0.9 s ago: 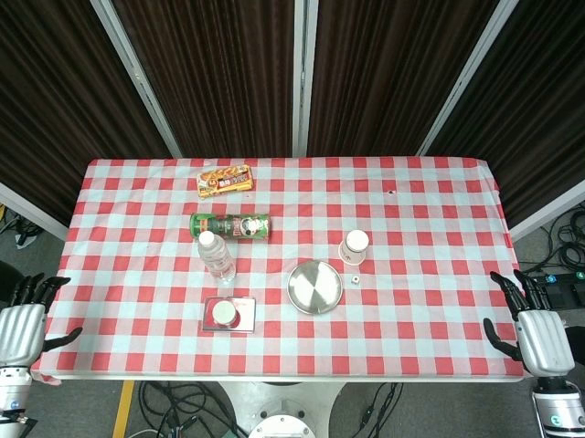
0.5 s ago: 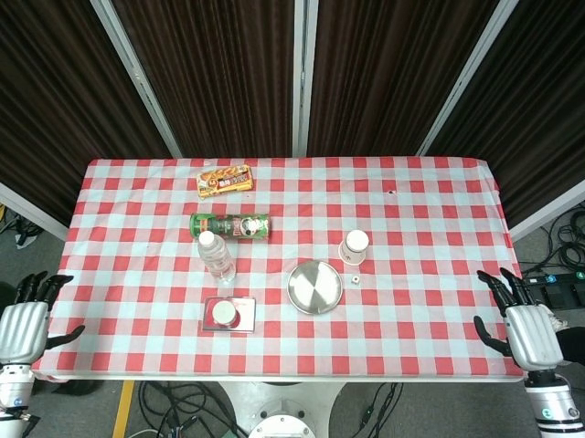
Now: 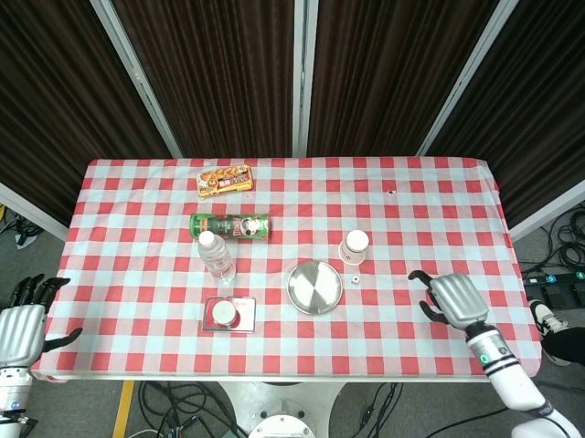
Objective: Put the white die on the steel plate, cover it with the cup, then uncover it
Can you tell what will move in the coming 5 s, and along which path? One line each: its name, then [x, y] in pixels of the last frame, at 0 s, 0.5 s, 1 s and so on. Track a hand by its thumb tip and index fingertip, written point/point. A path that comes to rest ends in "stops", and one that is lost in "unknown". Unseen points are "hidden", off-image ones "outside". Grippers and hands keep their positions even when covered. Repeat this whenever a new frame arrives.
white die: [356, 279] [356, 279] [355, 279] [347, 280] [324, 285] [318, 287] [318, 287] [318, 287] [318, 287] hidden hidden
white paper cup: [354, 247] [354, 247] [354, 247] [354, 247] [354, 247] [354, 247] [354, 247] [354, 247] [350, 246] [321, 283] [318, 279]
right robot hand: [421, 302]/[409, 277] [370, 287]/[361, 272] [361, 285]/[355, 274] [350, 286]/[344, 276] [328, 291]/[321, 279] [354, 272]/[353, 258] [370, 265]/[371, 229] [357, 260]/[360, 225] [346, 253]/[343, 233] [320, 295]/[309, 274] [315, 290]/[306, 271]

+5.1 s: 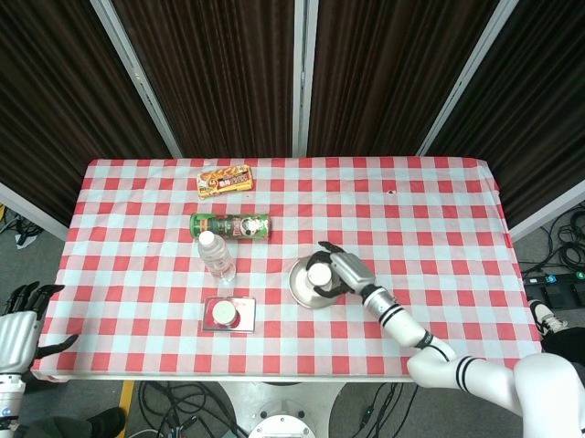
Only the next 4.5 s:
white paper cup: [317, 277] [313, 284] [313, 284] [314, 283] [315, 282] [315, 284] [315, 283] [322, 271] [360, 254] [367, 255]
right robot hand: [314, 288]/[306, 269] [311, 298]/[301, 279] [312, 298]/[301, 279] [312, 296]/[302, 278] [314, 295]/[303, 276] [313, 297]/[302, 279] [313, 297]/[302, 278] [321, 281]/[311, 261] [360, 265]/[359, 236] [371, 268]/[375, 229]

